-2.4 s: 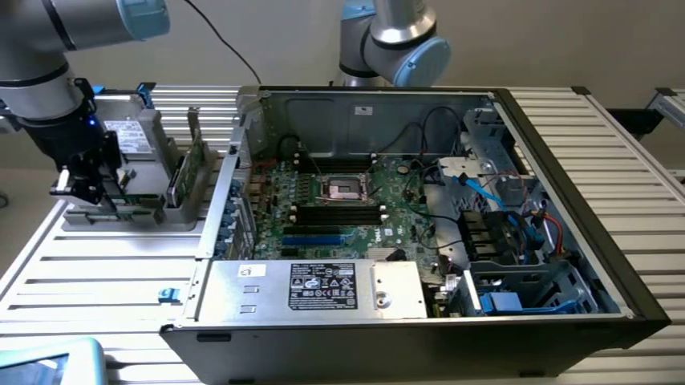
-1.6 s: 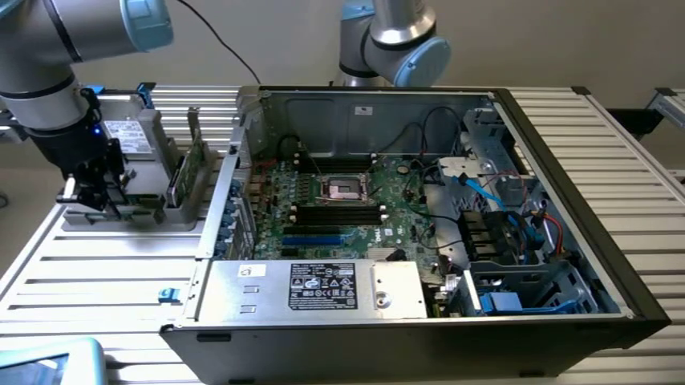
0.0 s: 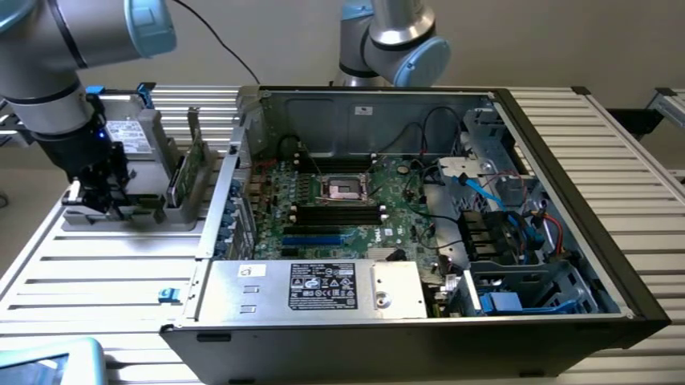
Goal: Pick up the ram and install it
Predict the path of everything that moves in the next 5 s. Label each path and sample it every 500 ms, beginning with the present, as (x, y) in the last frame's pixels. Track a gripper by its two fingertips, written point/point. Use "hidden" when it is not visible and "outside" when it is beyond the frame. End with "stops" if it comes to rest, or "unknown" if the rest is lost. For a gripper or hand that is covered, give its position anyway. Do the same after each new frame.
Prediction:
green RAM stick: (110, 214) (110, 214) (110, 214) (110, 214) (110, 214) (110, 214) (110, 214) (109, 211) (106, 207) (104, 204) (102, 200)
robot gripper: (122, 219)/(132, 203) (123, 221)/(132, 205) (123, 221)/(133, 206) (124, 221)/(133, 206) (124, 221)/(133, 206) (125, 220)/(132, 208) (127, 217)/(130, 211) (125, 213)/(127, 209) (123, 210)/(125, 205) (120, 206)/(122, 202) (117, 202)/(119, 197)

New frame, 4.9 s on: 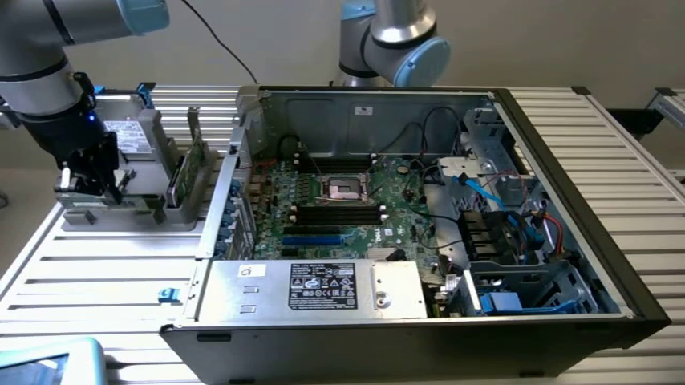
green RAM stick: (103, 201) (97, 195) (91, 184) (83, 173) (74, 163) (66, 152) (60, 141) (56, 129) (61, 117) (66, 105) (75, 95)
robot gripper: (118, 203)/(120, 199) (113, 196)/(116, 191) (107, 185)/(109, 181) (99, 174)/(101, 170) (91, 163)/(93, 158) (83, 152)/(85, 148) (77, 141)/(80, 136) (73, 129)/(75, 125) (78, 117)/(80, 112) (83, 104)/(85, 100) (92, 94)/(94, 90)

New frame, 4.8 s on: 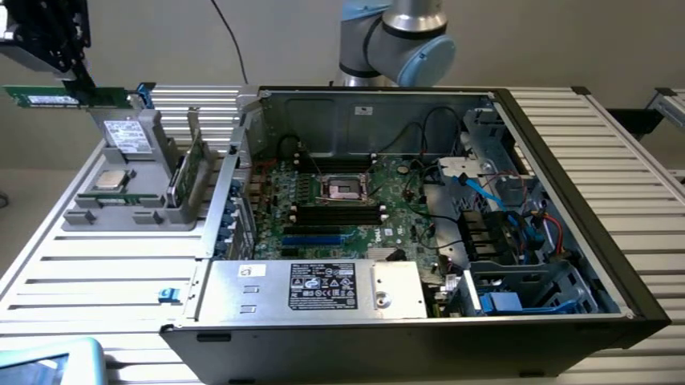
green RAM stick: (68, 97) (84, 91) (100, 86) (119, 84) (139, 83) (160, 82) (177, 82) (194, 82) (203, 82) (211, 82) (229, 82)
robot gripper: (86, 96)/(88, 92) (101, 91)/(103, 87) (116, 86)/(118, 81) (135, 84)/(137, 80) (156, 83)/(158, 79) (177, 82)/(178, 78) (195, 82)/(196, 78) (212, 82)/(213, 78) (222, 82)/(223, 78) (230, 82)/(231, 78) (248, 82)/(249, 78)

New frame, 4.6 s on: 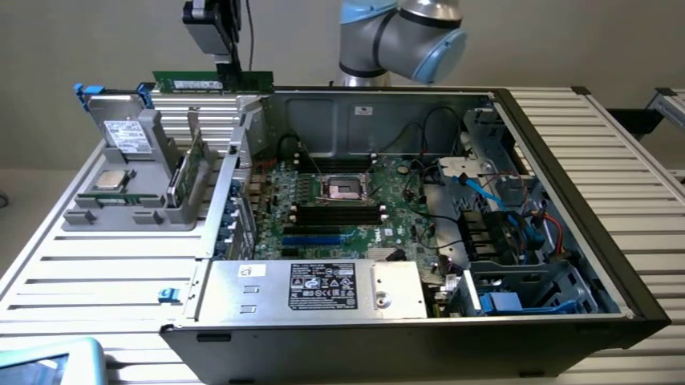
green RAM stick: (213, 82) (233, 82) (254, 82) (274, 82) (294, 82) (305, 81) (315, 79) (326, 78) (336, 76) (336, 79) (336, 82)
robot gripper: (231, 82)/(232, 78) (252, 82)/(253, 78) (272, 82)/(273, 78) (292, 82)/(293, 78) (311, 82)/(312, 78) (322, 81)/(322, 77) (332, 80)/(332, 75) (342, 78)/(342, 74) (352, 77)/(352, 73) stops

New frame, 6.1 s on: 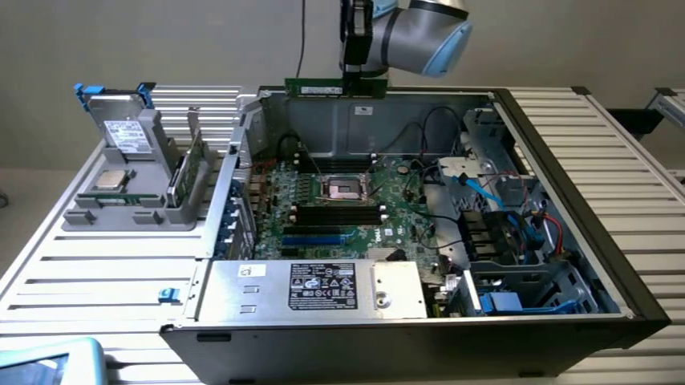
green RAM stick: (336, 88) (336, 93) (336, 98) (336, 104) (336, 110) (336, 117) (336, 123) (336, 128) (336, 133) (336, 137) (336, 142)
robot gripper: (351, 88)/(351, 83) (351, 93)/(351, 89) (350, 98)/(350, 94) (350, 104)/(350, 99) (350, 110)/(350, 105) (350, 117)/(350, 113) (350, 124)/(350, 119) (350, 129)/(350, 125) (350, 134)/(350, 130) (350, 138)/(350, 134) (350, 142)/(350, 138)

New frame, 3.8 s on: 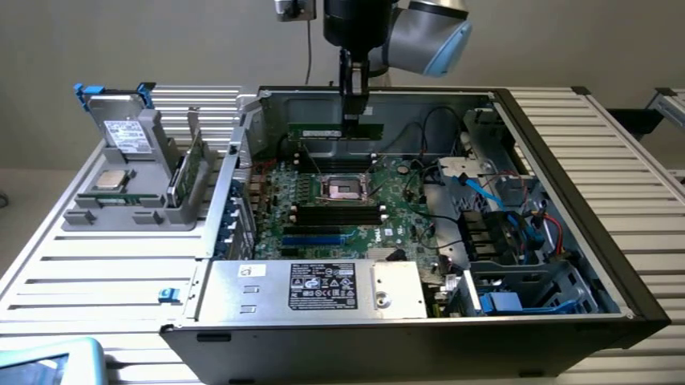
green RAM stick: (336, 132) (336, 136) (336, 140) (336, 146) (336, 153) (337, 161) (338, 168) (339, 173) (340, 178) (340, 182) (340, 187)
robot gripper: (350, 133)/(350, 128) (350, 137)/(350, 132) (350, 141)/(350, 136) (350, 146)/(350, 142) (350, 153)/(350, 148) (351, 161)/(351, 157) (352, 168)/(352, 164) (353, 174)/(353, 170) (354, 179)/(354, 175) (354, 183)/(354, 179) (354, 188)/(354, 184)

